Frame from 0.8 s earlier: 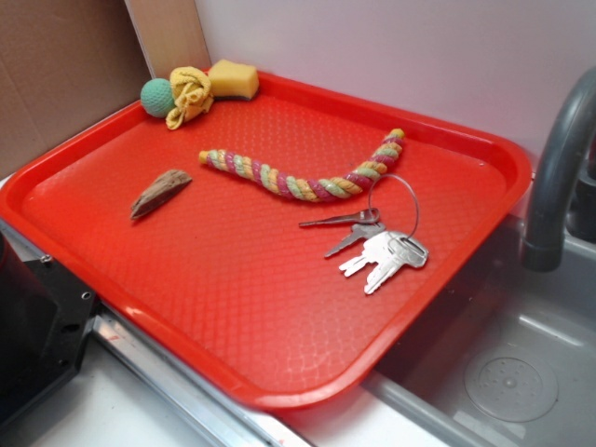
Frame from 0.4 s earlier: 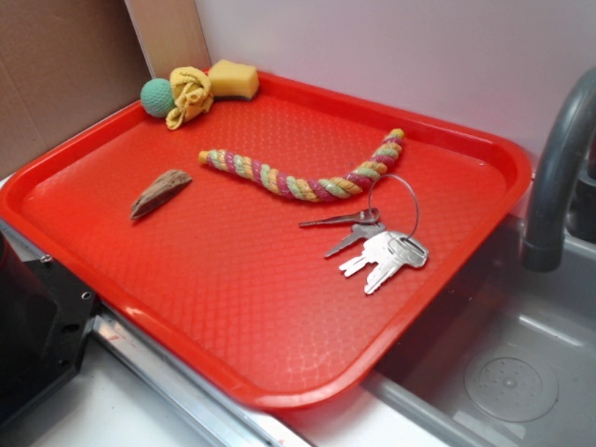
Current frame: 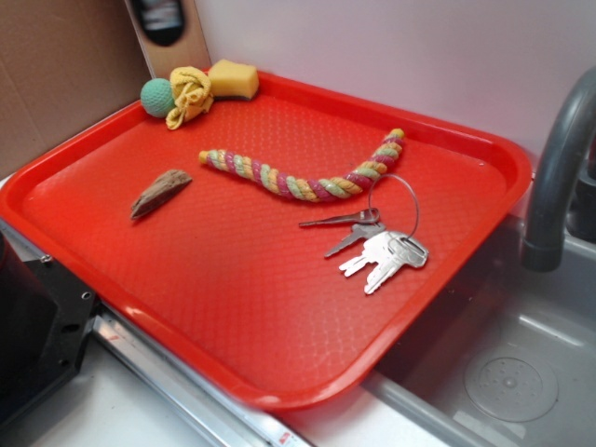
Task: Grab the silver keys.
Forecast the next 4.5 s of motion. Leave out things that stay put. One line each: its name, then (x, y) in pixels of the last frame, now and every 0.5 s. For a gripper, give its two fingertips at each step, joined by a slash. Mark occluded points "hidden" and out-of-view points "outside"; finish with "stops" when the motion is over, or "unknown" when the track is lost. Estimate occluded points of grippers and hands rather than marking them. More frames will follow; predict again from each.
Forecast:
silver keys on a ring: (380, 237) (380, 237) (380, 237) (380, 237) (380, 237) (380, 237) (379, 236) (372, 232) (227, 119) (78, 28)
robot's right gripper: (155, 6)/(180, 37) (332, 50)/(318, 103) (365, 73)/(330, 126) (397, 122)/(363, 173) (434, 167)/(397, 212) (441, 200)/(408, 233) (429, 206)/(414, 221) (413, 202)/(402, 214) (273, 75)/(269, 86) outside

